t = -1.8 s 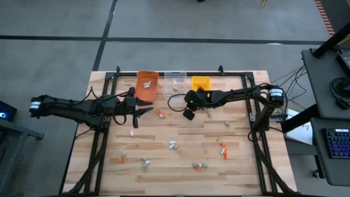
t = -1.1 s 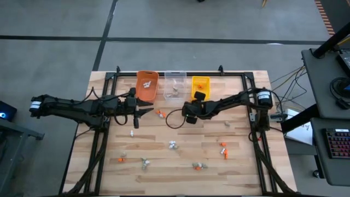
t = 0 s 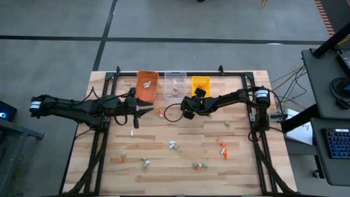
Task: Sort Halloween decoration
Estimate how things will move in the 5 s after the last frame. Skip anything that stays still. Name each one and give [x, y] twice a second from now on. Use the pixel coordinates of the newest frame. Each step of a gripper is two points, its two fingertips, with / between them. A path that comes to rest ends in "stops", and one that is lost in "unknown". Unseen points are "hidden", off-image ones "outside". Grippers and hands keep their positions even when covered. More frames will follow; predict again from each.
robot's right gripper: [190, 99]/[191, 99] [191, 106]/[191, 106] [188, 103]/[188, 103] [192, 103]/[192, 103] [192, 105]/[192, 105] [192, 107]/[192, 107] [192, 110]/[192, 109] [193, 109]/[194, 104] [195, 109]/[196, 104] [194, 108]/[195, 107] [193, 109]/[193, 109]

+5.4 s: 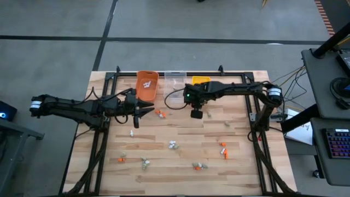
robot's left gripper: [154, 105]/[155, 108] [154, 104]/[155, 107] [154, 104]/[155, 107] [154, 106]/[154, 109] [150, 114]/[151, 116] [139, 130]/[141, 131] [131, 134]/[133, 136] [130, 130]/[135, 133] [130, 131]/[135, 133] [132, 132]/[134, 133] [141, 131]/[142, 132]
robot's right gripper: [193, 104]/[193, 104] [202, 86]/[202, 86] [199, 87]/[199, 86] [198, 88]/[200, 85] [196, 93]/[197, 90] [196, 105]/[197, 102] [196, 109]/[197, 106] stops

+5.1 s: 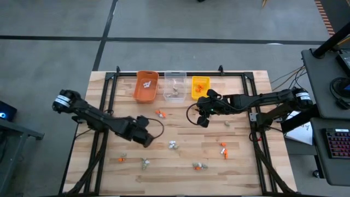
robot's left gripper: [145, 129]/[146, 130] [158, 104]/[159, 105] [152, 80]/[152, 81] [147, 78]/[148, 78] [147, 82]/[148, 83] [147, 82]/[148, 83] [146, 80]/[148, 82] [155, 82]/[157, 85] [166, 110]/[166, 113] [166, 116]/[167, 120] [166, 117]/[167, 120]
robot's right gripper: [196, 109]/[197, 106] [196, 114]/[197, 111] [195, 115]/[197, 112] [195, 114]/[197, 111] [195, 114]/[197, 111] [195, 114]/[197, 111] [195, 114]/[197, 111] [195, 114]/[197, 111] [198, 120]/[200, 118] [230, 119]/[232, 117] [226, 123]/[230, 120]

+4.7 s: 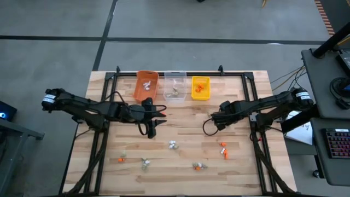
robot's left gripper: [166, 116]/[166, 120] [166, 117]/[167, 120] [166, 117]/[167, 121] [166, 117]/[167, 121] [167, 117]/[167, 120] [166, 120]/[167, 124] [160, 119]/[161, 123] [161, 119]/[161, 123] [160, 118]/[161, 122] [160, 118]/[160, 121] [158, 124]/[159, 126]
robot's right gripper: [228, 119]/[231, 118] [226, 124]/[231, 120] [225, 125]/[229, 122] [226, 125]/[228, 123] [226, 124]/[228, 123] [219, 119]/[220, 118] [186, 107]/[187, 106] [174, 81]/[175, 79] [176, 77]/[177, 76] [174, 77]/[176, 75] [174, 85]/[176, 82]

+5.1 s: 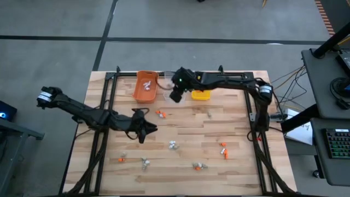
robot's left gripper: [157, 127]/[157, 130] [149, 144]/[150, 146] [150, 142]/[151, 144] [151, 134]/[152, 137] [153, 131]/[154, 134] [160, 134]/[160, 137] [169, 138]/[169, 143] [172, 138]/[173, 144] [171, 138]/[171, 143] stops
robot's right gripper: [173, 88]/[175, 85] [174, 112]/[175, 108] [177, 130]/[177, 127] [175, 131]/[176, 128] [183, 135]/[183, 132] [190, 139]/[191, 137] stops

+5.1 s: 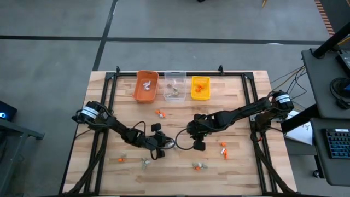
white ghost figurine: [172, 142] [172, 137] hidden hidden hidden hidden hidden [143, 92] stops
robot's left gripper: [171, 140]/[171, 140] [172, 137]/[172, 137] [156, 106]/[156, 106] [141, 88]/[141, 88] [140, 87]/[142, 88] [144, 88]/[146, 89] [156, 107]/[158, 110] [158, 111]/[159, 113] stops
robot's right gripper: [191, 137]/[191, 135] [189, 137]/[189, 135] [188, 136]/[188, 134] [186, 136]/[186, 134] [185, 135]/[185, 133] [186, 134]/[187, 132] [207, 129]/[208, 127] [211, 116]/[213, 115] [209, 112]/[213, 110] [207, 114]/[212, 112] [208, 115]/[211, 113]

